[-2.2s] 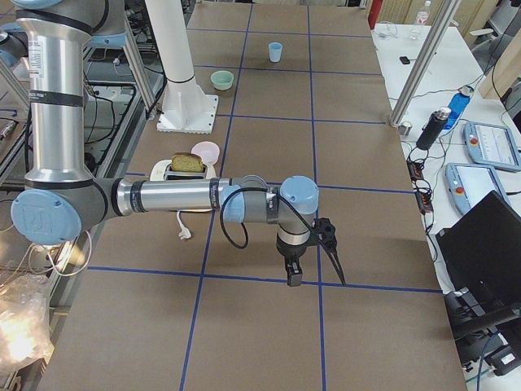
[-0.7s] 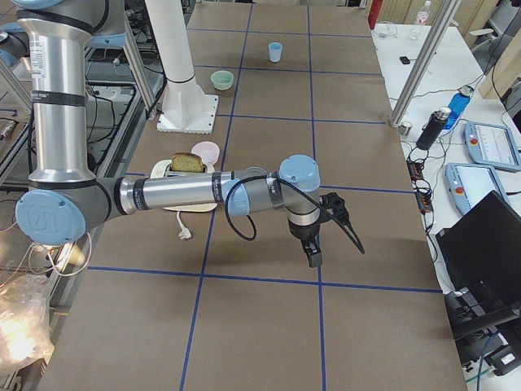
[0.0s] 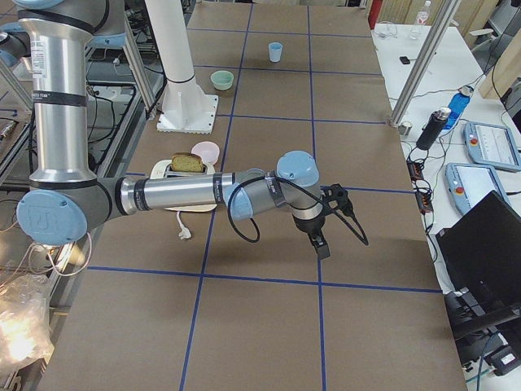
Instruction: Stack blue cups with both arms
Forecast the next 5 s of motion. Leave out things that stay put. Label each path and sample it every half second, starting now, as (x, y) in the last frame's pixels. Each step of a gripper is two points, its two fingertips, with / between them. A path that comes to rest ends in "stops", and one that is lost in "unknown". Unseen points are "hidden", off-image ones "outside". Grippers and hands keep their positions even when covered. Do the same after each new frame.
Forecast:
light blue cup: (275, 52) (275, 52) (275, 52) (275, 52) (275, 52) (279, 60) (286, 71) (292, 83) (285, 100) (283, 105) (280, 110)
robot's left gripper: outside (304, 3)/(301, 8) (293, 24)/(290, 30) (285, 33)/(280, 39) (281, 39)/(280, 41) (283, 39)/(283, 39) (299, 48)/(299, 48) (295, 79)/(295, 79) (285, 97)/(285, 97) (284, 99)/(284, 100) (290, 90)/(288, 97)

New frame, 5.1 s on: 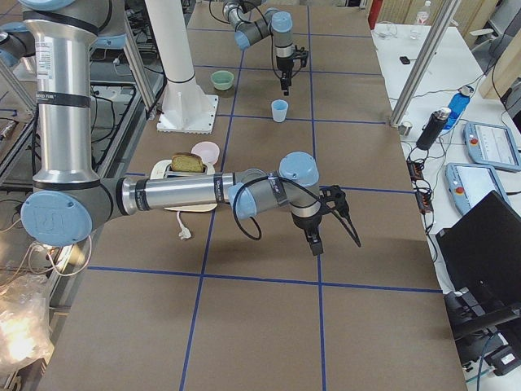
light blue cup: hidden hidden hidden (300, 200) (300, 200) (300, 200) (298, 198) (302, 185) (309, 150) (311, 106) (298, 103)
robot's left gripper: (293, 82)/(290, 91) (314, 32)/(308, 42) outside outside outside outside outside outside outside outside outside
robot's right gripper: (307, 227)/(317, 252) (308, 213)/(316, 239) (302, 188)/(306, 211) (292, 185)/(297, 207) (298, 190)/(304, 209) (301, 196)/(305, 210) (297, 199)/(300, 208) (303, 196)/(303, 196) (315, 156)/(315, 157) (308, 107)/(308, 107) (288, 91)/(288, 92)

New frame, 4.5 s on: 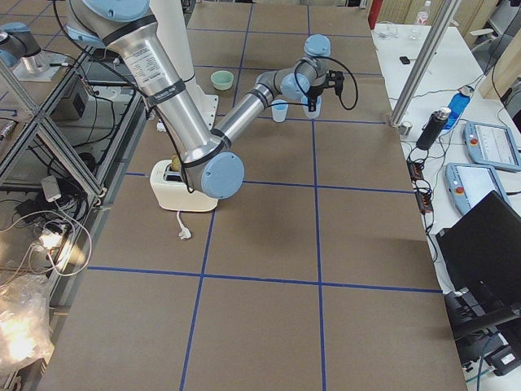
light blue cup: (312, 107) (299, 103) (287, 100) (278, 99) (278, 104) stops
robot's right gripper: (310, 110)/(310, 111) (290, 91)/(290, 92) (279, 96)/(279, 96) (276, 101)/(276, 101) (277, 105)/(276, 106) (286, 96)/(285, 108) (317, 113)/(320, 127) (332, 165)/(341, 183) (313, 227)/(319, 252) (299, 249)/(300, 277) (298, 251)/(300, 279)

